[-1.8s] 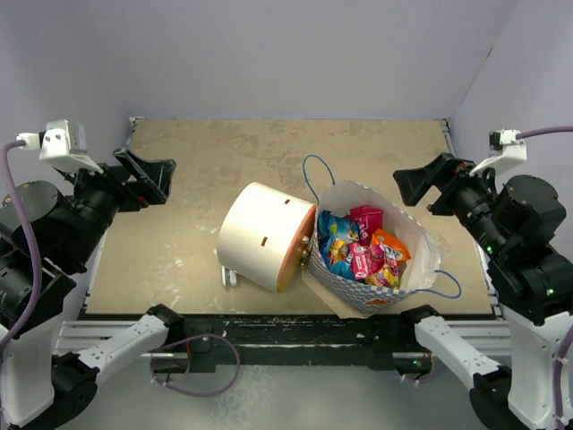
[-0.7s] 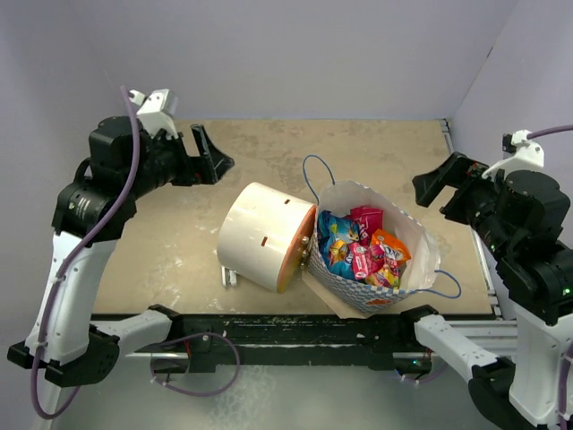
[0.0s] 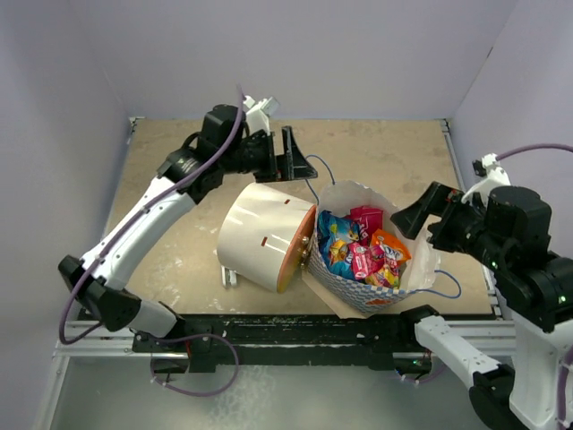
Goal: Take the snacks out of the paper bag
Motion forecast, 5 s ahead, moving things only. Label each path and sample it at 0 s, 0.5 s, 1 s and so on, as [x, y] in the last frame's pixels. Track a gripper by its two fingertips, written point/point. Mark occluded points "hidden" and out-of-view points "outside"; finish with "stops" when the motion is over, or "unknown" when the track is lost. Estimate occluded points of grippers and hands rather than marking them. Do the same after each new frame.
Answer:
checkered paper bag: [372, 249] [372, 249] [369, 246] [365, 243] [348, 234] [316, 219] [310, 218] stops
white cylinder with orange face: [266, 237] [266, 237] [266, 237] [263, 237] [246, 235] [219, 237] [213, 237] stops
blue snack bag: [338, 244] [338, 244] [340, 237] [337, 233] [315, 228] [284, 216] [278, 216] stops
orange candy packet: [388, 258] [388, 258] [388, 256] [385, 250] [363, 232] [329, 211] [322, 210] stops
small pink snack packet: [363, 261] [363, 261] [362, 258] [360, 253] [344, 242] [314, 224] [308, 223] stops
red crisp bag: [365, 224] [365, 224] [369, 222] [364, 218] [332, 205] [294, 191] [286, 190] stops
robot's left gripper: [294, 176]/[317, 174] [329, 172]/[330, 172] [350, 151]/[350, 151] [328, 157]/[328, 157] [278, 168]/[278, 168] [242, 170]/[242, 170] [246, 171]/[246, 171] [247, 172]/[247, 172] [244, 173]/[250, 171] [253, 175]/[254, 175] [260, 165]/[260, 165]
robot's right gripper: [394, 214]/[427, 223] [418, 235]/[447, 251] [420, 225]/[451, 244] [426, 214]/[460, 230] [408, 202]/[443, 215] [401, 203]/[436, 216] [374, 190]/[400, 201] [371, 189]/[371, 189] [373, 185]/[373, 185] stops

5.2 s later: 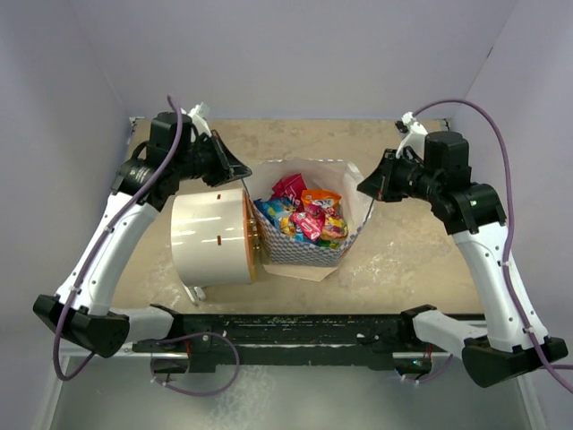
checkered paper bag: [307, 217] [294, 219] [311, 225] [312, 226] [312, 226] [311, 220] [293, 190] [276, 160] [273, 152] stops
white cylinder with orange face: [213, 237] [202, 241] stops
blue snack bag: [278, 217] [266, 221] [282, 220] [281, 221] [280, 221] [284, 219] hidden hidden hidden hidden hidden
orange candy packet: [324, 214] [310, 215] [326, 228] [328, 228] [329, 228] [326, 224] [306, 192] [287, 160] [278, 151] stops
small pink snack packet: [307, 225] [296, 227] [308, 234] [306, 236] [306, 236] [307, 229] [293, 198] [280, 167] [275, 156] stops
red crisp bag: [289, 191] [275, 194] [298, 199] [299, 199] [298, 199] [296, 192] [280, 164] [264, 136] [255, 130] [250, 134] [249, 135]
robot's left gripper: [250, 170]/[250, 170] [232, 179]/[232, 179] [262, 155]/[262, 155] [260, 162]/[260, 162] [261, 167]/[261, 167] [272, 145]/[272, 145] [282, 109]/[282, 109] [258, 77]/[258, 77] [256, 89]/[256, 89] [247, 95]/[247, 95] [244, 102]/[244, 102]
robot's right gripper: [359, 186]/[359, 186] [349, 191]/[349, 191] [383, 205]/[389, 205] [373, 159]/[407, 153] [305, 215]/[326, 204] [309, 211]/[334, 202] [314, 192]/[342, 186] [309, 192]/[338, 184] [355, 148]/[387, 156] [349, 138]/[365, 146] [350, 129]/[364, 137]

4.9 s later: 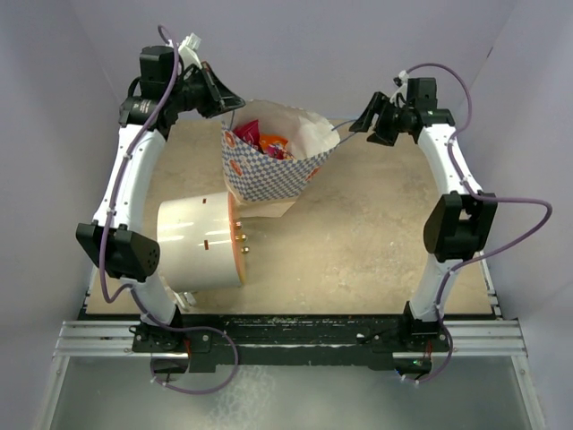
checkered paper bag: [276, 156] [268, 154] [260, 152] [279, 169] [299, 187] [299, 194] [300, 194] [298, 194] [296, 194] [296, 192] [295, 197]
blue snack bag: hidden hidden [239, 138] [261, 156] [283, 174] [283, 194] [284, 190] [287, 189] [286, 189] [282, 189] [281, 190]
orange candy packet: [274, 153] [278, 155] [280, 154] [295, 168] [310, 182] [316, 190] [315, 189] [316, 188] [316, 189] [318, 191] [315, 202]
small pink snack packet: [276, 155] [271, 157] [261, 158] [286, 181] [311, 205] [319, 217] [320, 217] [320, 221] [319, 222] hidden [315, 233]
red crisp bag: [248, 135] [255, 132] [261, 129] [284, 143] [307, 158] [310, 171] [312, 165] [314, 168] [313, 168] [310, 168] [306, 170]
robot's left gripper: [245, 101]/[245, 101] [234, 95]/[234, 95] [231, 57]/[231, 57] [272, 76]/[272, 76] [321, 135]/[321, 135] [315, 174]/[315, 174] [321, 161]/[321, 161] [324, 153]/[324, 153] [321, 154]/[321, 154] [317, 154]/[317, 154] [308, 153]/[308, 153]
robot's right gripper: [350, 129]/[366, 138] [350, 138]/[350, 138] [312, 164]/[312, 164] [316, 208]/[316, 208] [336, 247]/[336, 247] [342, 241]/[360, 246] [352, 192]/[381, 191] [292, 197]/[309, 192] [277, 186]/[295, 186] [258, 170]/[278, 173] [275, 181]/[275, 181]

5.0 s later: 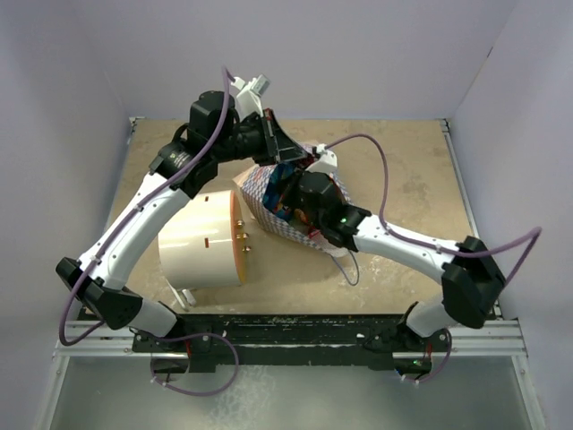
checkered paper bag: [295, 198] [296, 213] [295, 214] [295, 216] [294, 217] [294, 217] [295, 218] [295, 218] [292, 212] stops
blue snack bag: [281, 190] [288, 217] [291, 218] [289, 222] [286, 224] [286, 224] [288, 219] [302, 205] [306, 214] [384, 163] [390, 225]
orange candy packet: [315, 203] [313, 226] [316, 229] [314, 232] [312, 233] [312, 233] [313, 233] [312, 237] [308, 237] stops
small pink snack packet: [315, 233] [307, 257] [306, 257] [304, 262] [303, 263] [303, 262] [302, 262] [293, 261] stops
red crisp bag: [305, 170] [297, 181] [300, 180] [300, 182] [296, 182] [294, 182] [298, 183] [301, 185] stops
robot's left gripper: [307, 153]/[307, 153] [302, 155]/[302, 155] [306, 155]/[306, 155] [307, 152]/[307, 152] [308, 151]/[308, 151] [308, 151]/[308, 151] [303, 148]/[303, 148] [293, 141]/[293, 141] [280, 127]/[280, 127] stops
robot's right gripper: [277, 183]/[277, 183] [301, 205]/[301, 205] [297, 192]/[297, 192] [297, 206]/[310, 207] [281, 215]/[301, 216] [284, 215]/[286, 215] [288, 208]/[288, 208] [303, 195]/[303, 195] [309, 200]/[309, 200] [393, 139]/[393, 139] [404, 213]/[404, 213]

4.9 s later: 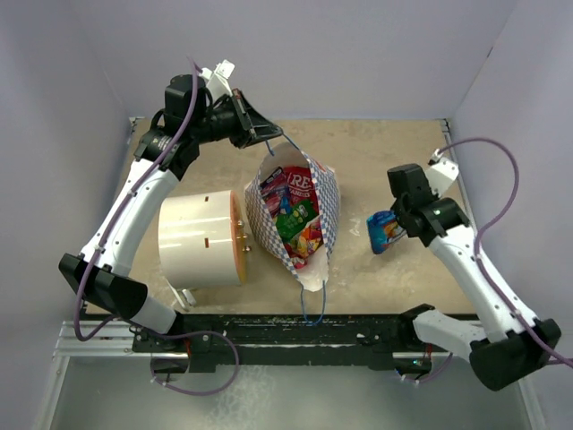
blue snack bag: [389, 228] [390, 204] [386, 189] [384, 181] stops
orange candy packet: [307, 239] [309, 239] [310, 238] [311, 236] [311, 236] [311, 236] [310, 236] [308, 236] [304, 232] [300, 226] [373, 176]
robot's left gripper: [281, 130]/[281, 130] [282, 139]/[282, 139] [282, 142]/[282, 142] [286, 156]/[286, 156] [286, 156]/[286, 156] [286, 157]/[286, 157] [291, 161]/[291, 161] stops
robot's right gripper: [407, 204]/[407, 204] [396, 183]/[396, 183] [369, 155]/[381, 165] [361, 193]/[377, 200] [298, 191]/[316, 192] [291, 233]/[310, 233] [293, 248]/[311, 250] [301, 249]/[307, 249] [301, 228]/[301, 228] [297, 228]/[297, 228] [358, 179]/[358, 179]

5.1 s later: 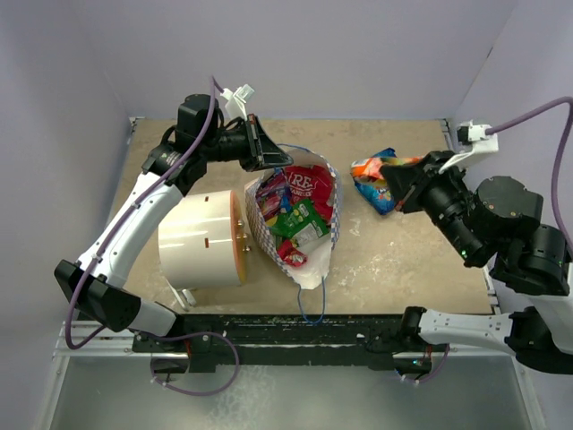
orange candy packet: [384, 169] [381, 174] [383, 176] [387, 179] [391, 182] [388, 178] stops
robot's right gripper: [379, 165]/[379, 165] [391, 152]/[391, 152] [387, 170]/[387, 170] [381, 167]/[381, 167] [382, 161]/[383, 161] [378, 164]/[379, 165] [376, 145]/[397, 155] [342, 198]/[363, 206] [325, 198]/[345, 194] [270, 233]/[292, 216] [282, 215]/[302, 201]

